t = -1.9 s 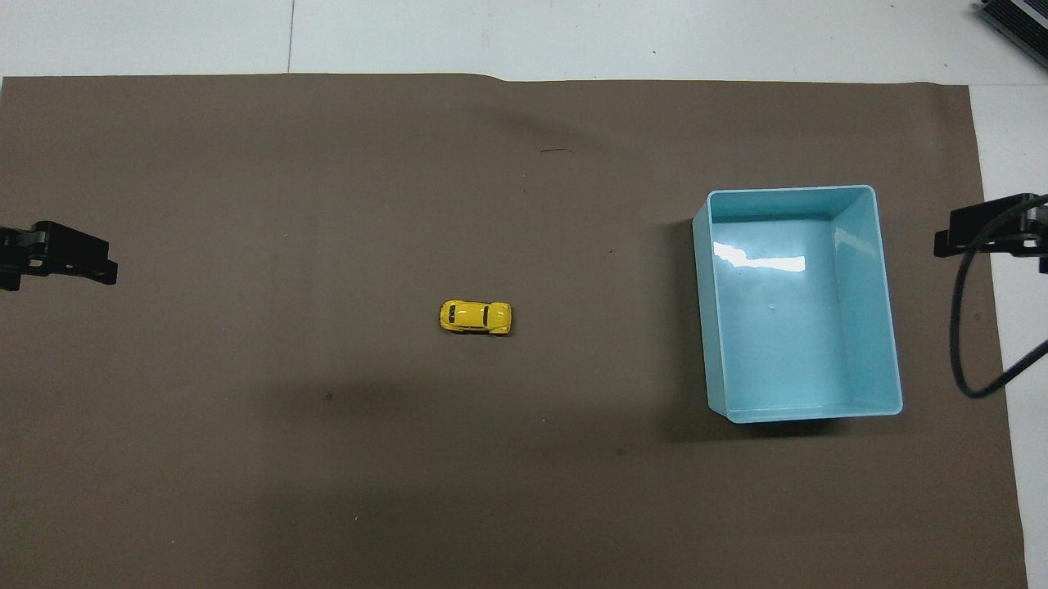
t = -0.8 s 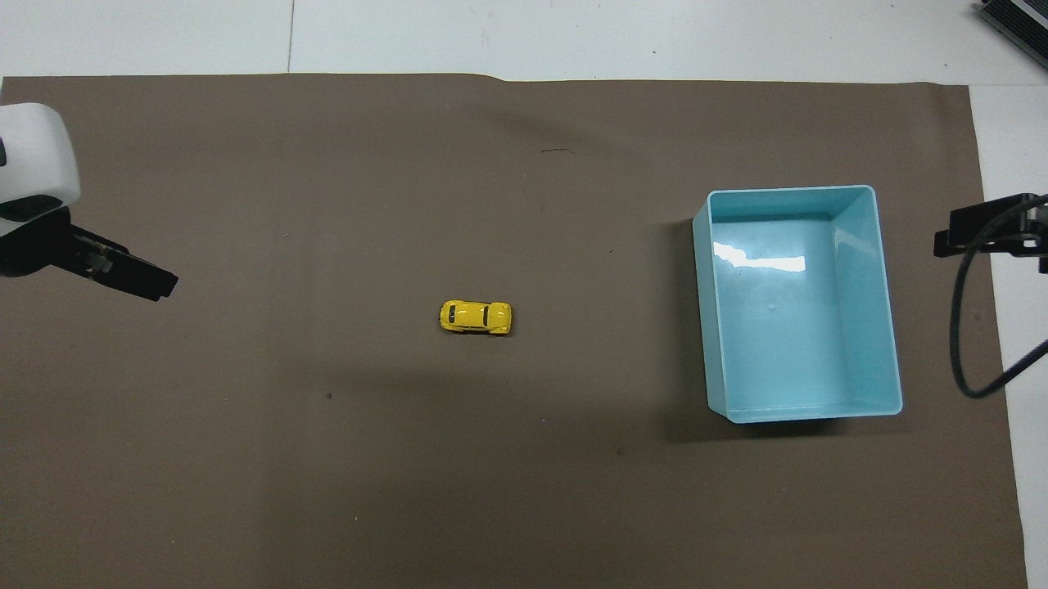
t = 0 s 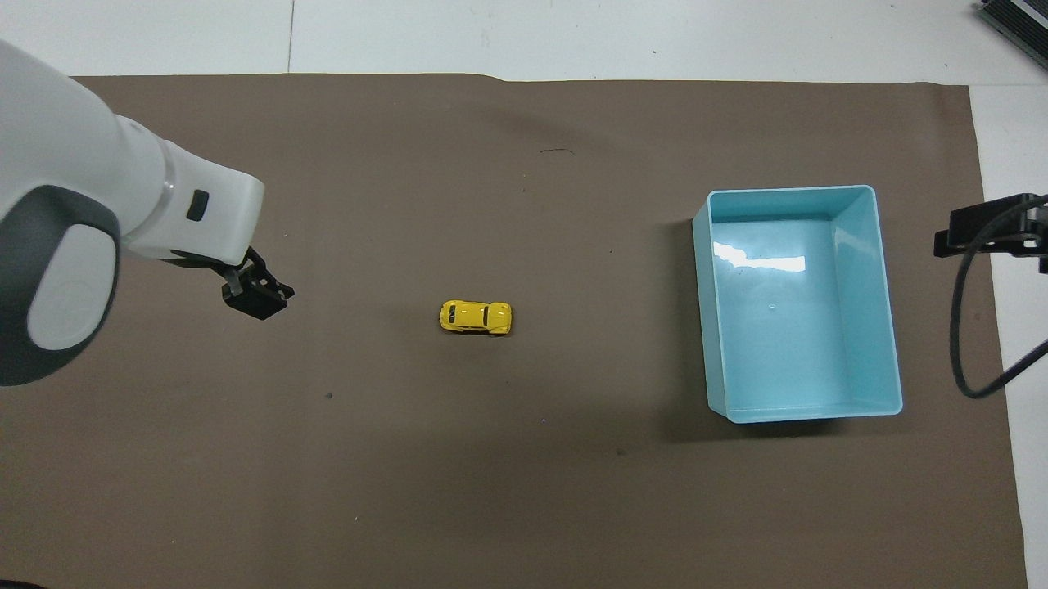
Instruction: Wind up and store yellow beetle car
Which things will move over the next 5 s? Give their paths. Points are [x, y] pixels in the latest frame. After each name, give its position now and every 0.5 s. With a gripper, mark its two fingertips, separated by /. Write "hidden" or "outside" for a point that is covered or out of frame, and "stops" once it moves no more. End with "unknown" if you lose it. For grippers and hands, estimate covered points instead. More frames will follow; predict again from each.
yellow beetle toy car: [475, 317] [475, 317] [475, 317] hidden hidden hidden hidden [447, 314] [399, 310] [366, 307] [370, 307]
robot's left gripper: [276, 291]/[238, 224] [375, 288]/[355, 224] [450, 326]/[439, 267] [483, 346]/[473, 290] [475, 331]/[470, 300] [474, 329]/[469, 302] [463, 329]/[459, 302] [434, 325]/[430, 298] [393, 320]/[391, 293] [355, 315]/[354, 287] [337, 320]/[334, 260]

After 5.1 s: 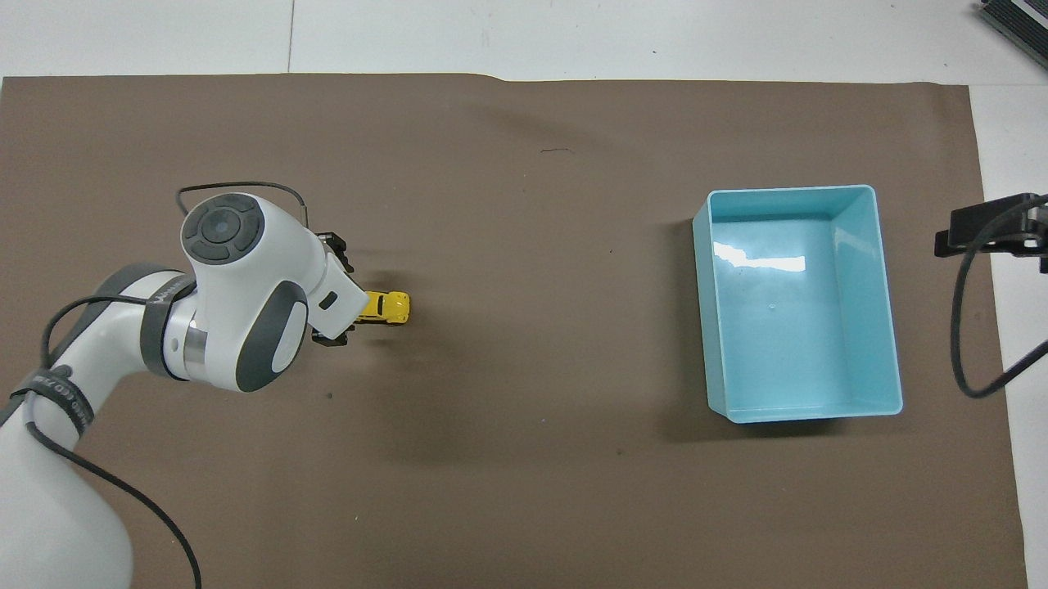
yellow beetle toy car: [375, 308] [640, 316] [660, 317] stops
robot's left gripper: [324, 311]/[316, 249] [223, 275]/[169, 229] [176, 252]/[95, 246] [108, 278]/[14, 273] stops
robot's right gripper: outside/[951, 246] [1042, 274]/[942, 259] [1016, 283]/[921, 300] [939, 278]/[870, 339] [863, 252]/[838, 335] [745, 247]/[746, 322] [715, 254]/[718, 322] [695, 261]/[699, 324] [671, 269]/[675, 327] [662, 276]/[667, 330] [654, 298]/[657, 326]

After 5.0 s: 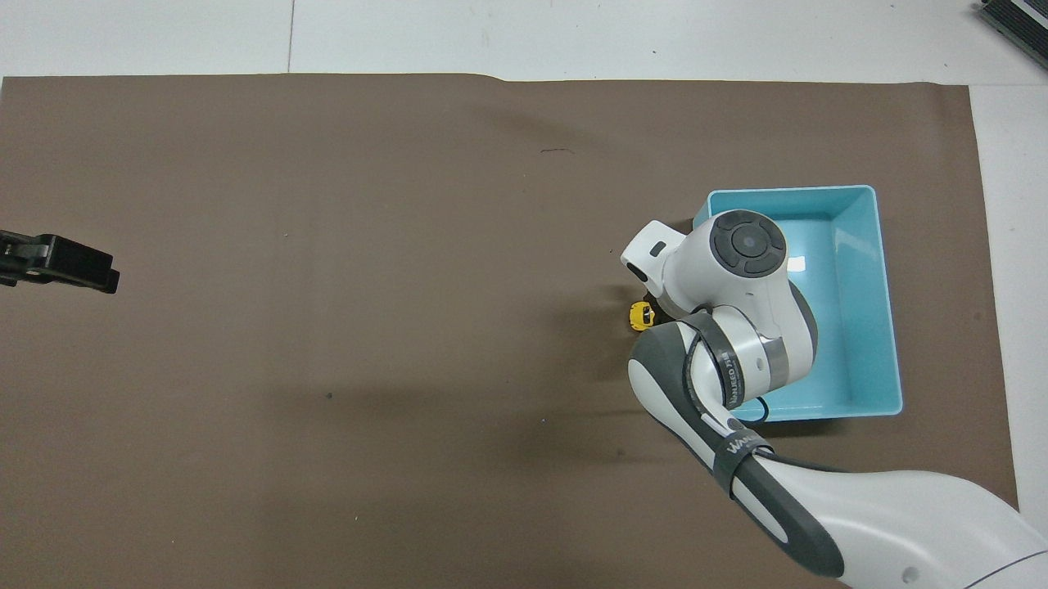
yellow beetle toy car: [666, 317] [661, 306] [668, 293] [704, 289] [745, 295] [794, 312] [785, 317] [779, 319] [773, 322] stops
robot's right gripper: [653, 298]/[657, 326] [653, 290]/[655, 319] [648, 271]/[650, 302] [710, 267]/[712, 300] [754, 277]/[758, 308] [785, 294]/[791, 324] [771, 300]/[776, 330] [764, 302]/[769, 331] [760, 297]/[767, 338] [774, 270]/[781, 329] [811, 246]/[801, 311]

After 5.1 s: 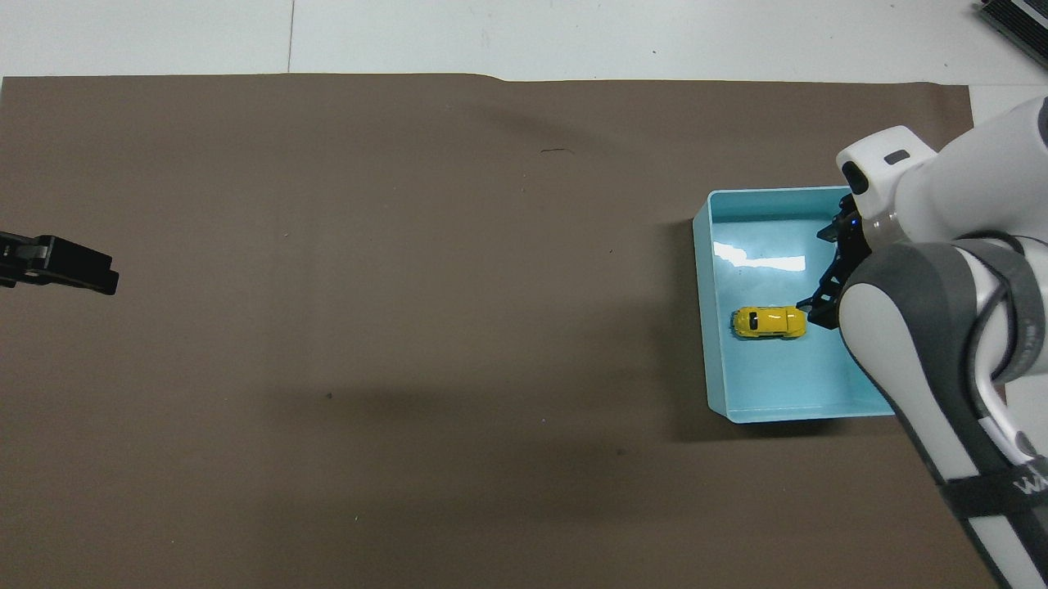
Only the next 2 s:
robot's right gripper: [825, 240]/[806, 305] [881, 244]/[826, 297] [920, 252]/[836, 270] [921, 262]/[832, 264] [933, 261]/[841, 262]

